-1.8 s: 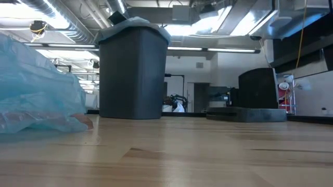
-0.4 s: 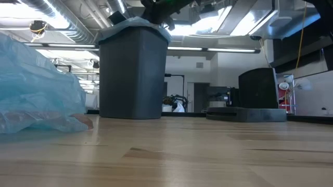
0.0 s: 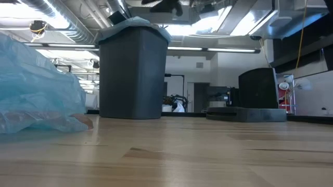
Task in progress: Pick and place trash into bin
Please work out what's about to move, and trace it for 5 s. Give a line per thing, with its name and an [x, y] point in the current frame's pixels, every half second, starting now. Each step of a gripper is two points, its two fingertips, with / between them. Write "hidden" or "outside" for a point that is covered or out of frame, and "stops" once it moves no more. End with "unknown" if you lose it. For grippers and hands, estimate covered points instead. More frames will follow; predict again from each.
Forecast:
dark gray trash bin: [133, 73] [133, 73] [133, 73] [133, 73] [133, 73] [133, 73] [133, 73] [135, 72] [147, 69] [158, 67] [166, 66]
filled blue bin liner: [133, 62] [133, 62] [133, 62] [133, 62] [133, 61] [133, 61] [133, 61] [136, 56] [148, 51] [158, 49] [165, 49]
robot's left gripper: outside outside [97, 6]/[97, 2] [91, 14]/[92, 10] [101, 1]/outside outside outside outside outside [106, 14]/[110, 13] [102, 38]/[103, 37]
robot's right gripper: [143, 5]/[150, 12] [189, 11]/[196, 17] [204, 37]/[211, 37] [164, 35]/[170, 38] [158, 10]/[163, 13] [156, 22]/[156, 19] [154, 25]/[154, 24] [163, 0]/[163, 0] outside outside outside

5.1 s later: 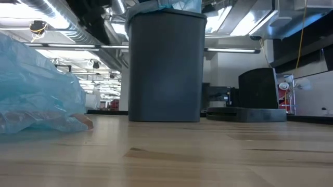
filled blue bin liner: [165, 49] [169, 49] [169, 49] [169, 49] [169, 49] [169, 49] [169, 49] [169, 49] [169, 46] [163, 34] [162, 24]
robot's left gripper: [107, 42]/[108, 43] [128, 28]/[131, 27] [129, 5]/[132, 3] [128, 6]/[130, 3] outside [118, 15]/[122, 10] [126, 29]/[131, 21] [127, 25]/[129, 23] [129, 8]/[129, 8] outside outside

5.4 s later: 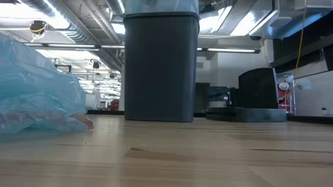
filled blue bin liner: [161, 17] [164, 8] [167, 3] [168, 3] [166, 3] [160, 2] [153, 2] [150, 2] [151, 3] [157, 2] [173, 0]
robot's right gripper: outside outside outside outside outside/[191, 4] outside outside outside outside outside outside

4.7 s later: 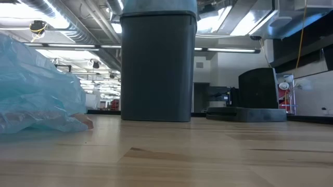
filled blue bin liner: [160, 1] [182, 0] [233, 0] [249, 27] [265, 45] [281, 57] [301, 72] [311, 78] [309, 79] stops
robot's left gripper: outside outside [140, 3]/outside [143, 12]/[144, 8] [144, 10]/[145, 6] [144, 10]/[145, 6] [144, 11]/[145, 6] [144, 11]/[145, 6] [141, 6]/[142, 2] [123, 20]/[125, 18] [130, 44]/[133, 43]
robot's right gripper: outside outside outside outside outside [283, 5]/[283, 5] [305, 83]/[305, 83] outside [316, 13]/[322, 29] [238, 13]/[244, 27] [188, 45]/[196, 54]

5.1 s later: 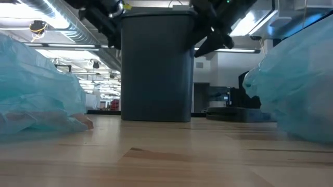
blue trash bag with cardboard: [30, 89] [30, 89] [30, 89] [30, 89] [30, 89] [30, 89] [30, 92] [32, 97] [37, 70] [76, 35] [95, 26]
robot's left gripper: [132, 49]/[134, 47] [128, 52]/[128, 48] [122, 47]/[121, 41] [104, 30]/[103, 22] [73, 18]/[70, 6] outside outside outside outside outside outside
robot's right gripper: [186, 48]/[195, 57] [189, 59]/[199, 63] [189, 63]/[197, 64] [189, 66]/[196, 65] [189, 67]/[194, 67] [192, 70]/[195, 70] [192, 70]/[195, 70] [192, 70]/[194, 70] [189, 68]/[191, 68] [192, 61]/[195, 62] outside/[185, 7]

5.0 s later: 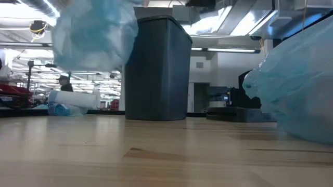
blue trash bag with cardboard: [95, 26] [87, 9] [105, 7] [120, 6] [137, 3] [154, 0] [165, 4] [164, 13] [162, 23] [162, 29] [159, 33]
robot's right gripper: outside/[185, 7] outside outside outside outside outside outside outside [174, 19]/[174, 19] [194, 29]/[194, 29] [176, 19]/[176, 19]

